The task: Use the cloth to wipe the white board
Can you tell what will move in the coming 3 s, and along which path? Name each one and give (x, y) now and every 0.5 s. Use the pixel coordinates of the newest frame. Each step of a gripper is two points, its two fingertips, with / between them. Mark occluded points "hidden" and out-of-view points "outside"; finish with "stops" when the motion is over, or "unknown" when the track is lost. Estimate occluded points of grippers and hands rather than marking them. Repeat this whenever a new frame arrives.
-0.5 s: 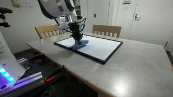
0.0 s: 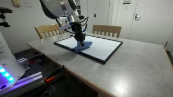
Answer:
blue cloth: (82, 46) (87, 48) (93, 50) (98, 51) (99, 52) (101, 53) (101, 53)
gripper: (83, 46)/(83, 46) (87, 49)/(87, 49) (93, 51)/(93, 51) (101, 50)/(101, 50) (105, 51)/(103, 51) (110, 46)/(102, 48) (106, 35)/(96, 39)

